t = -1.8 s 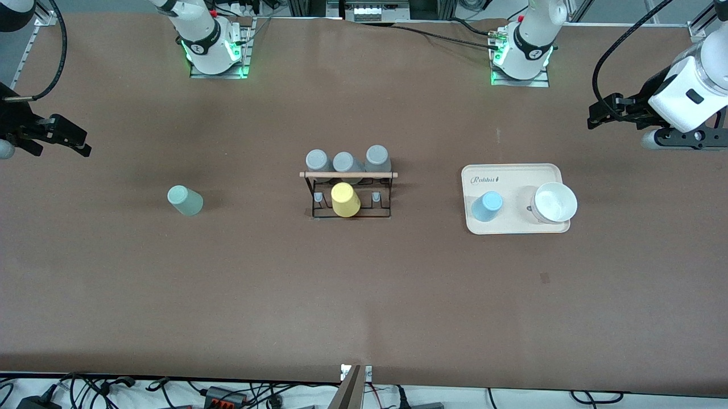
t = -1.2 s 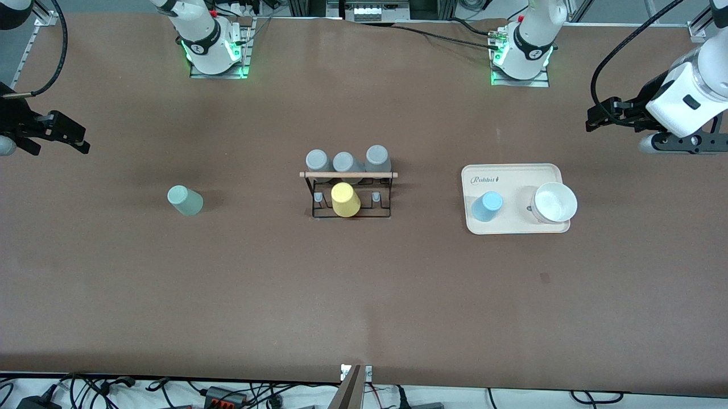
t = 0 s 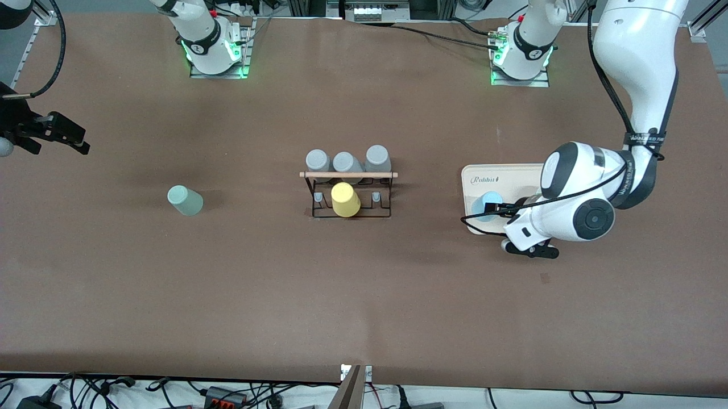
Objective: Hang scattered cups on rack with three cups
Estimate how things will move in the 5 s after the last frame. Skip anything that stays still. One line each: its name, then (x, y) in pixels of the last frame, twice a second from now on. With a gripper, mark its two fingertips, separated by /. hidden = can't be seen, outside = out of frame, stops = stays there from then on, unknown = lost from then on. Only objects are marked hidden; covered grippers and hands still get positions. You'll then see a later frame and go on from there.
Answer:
light blue cup: (487, 206) (487, 206) (487, 206) (470, 206) (452, 206) (409, 202) (389, 205) (381, 205) (382, 202) (383, 196) (382, 187)
robot's left gripper: (489, 207)/(521, 211) (477, 201)/(507, 206) (478, 201)/(504, 205) (480, 203)/(500, 206) (471, 202)/(494, 207) (401, 199)/(424, 199) (383, 203)/(406, 202) (373, 200)/(395, 199) (371, 198)/(393, 197) (377, 189)/(401, 188) (376, 176)/(400, 176)
robot's right gripper: (40, 150)/(85, 151) (42, 151)/(87, 151) (52, 156)/(95, 156) (58, 163)/(101, 163) (69, 165)/(112, 163) (84, 171)/(125, 168) stops

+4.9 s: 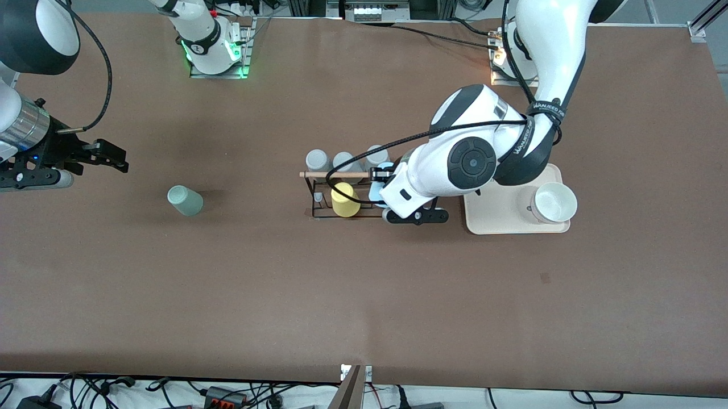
light blue cup: (382, 186) (380, 189) (379, 192) (378, 194) (378, 194) (377, 198) stops
robot's left gripper: (376, 177)/(400, 177) (376, 182)/(399, 182) (374, 185)/(397, 185) (371, 182)/(393, 182) (373, 186)/(395, 186) (371, 192)/(393, 192) (384, 204)/(417, 202) (501, 194)/(539, 186) (563, 156)/(605, 147) (525, 139)/(567, 135) (548, 131)/(590, 127)
robot's right gripper: (83, 171)/(124, 169) (82, 171)/(124, 169) (82, 171)/(124, 169) (83, 171)/(124, 169) (82, 172)/(124, 170) (82, 172)/(123, 170) (81, 172)/(122, 170) (83, 172)/(124, 170) (102, 179)/(140, 177) (139, 189)/(173, 190) (154, 197)/(185, 200)

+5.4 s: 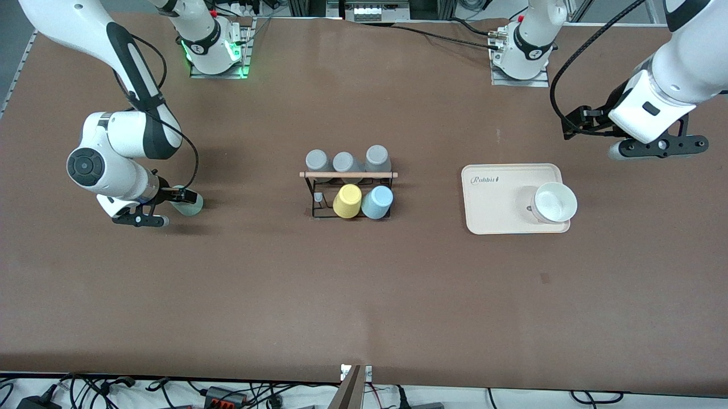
mint green cup: (185, 200) (185, 204) (185, 208) (185, 212) (238, 206) (290, 200) (309, 200) (314, 201) stops
robot's left gripper: (566, 135)/(611, 132) (564, 134)/(608, 131) (566, 135)/(611, 132) (565, 135)/(610, 132) (565, 139)/(610, 142) (565, 136)/(610, 141) (574, 143)/(620, 148) (569, 141)/(615, 147) stops
robot's right gripper: (162, 197)/(191, 200) (163, 195)/(190, 198) (166, 199)/(187, 201) (167, 209)/(192, 207) (232, 204)/(257, 202) (276, 191)/(301, 191) (293, 190)/(318, 190) (296, 189)/(320, 190) (299, 189)/(323, 190) (303, 192)/(326, 193) (301, 193)/(333, 196)

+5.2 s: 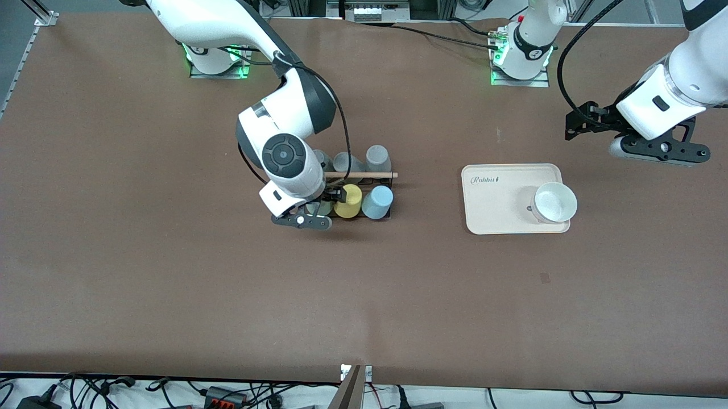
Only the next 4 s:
robot's right gripper: (300, 196)/(333, 200) (235, 206)/(273, 216) (148, 204)/(188, 215) (33, 197)/(80, 201) (14, 184)/(61, 188) (36, 170)/(80, 173) (40, 158)/(84, 161) (41, 160)/(85, 163) (47, 162)/(92, 164)

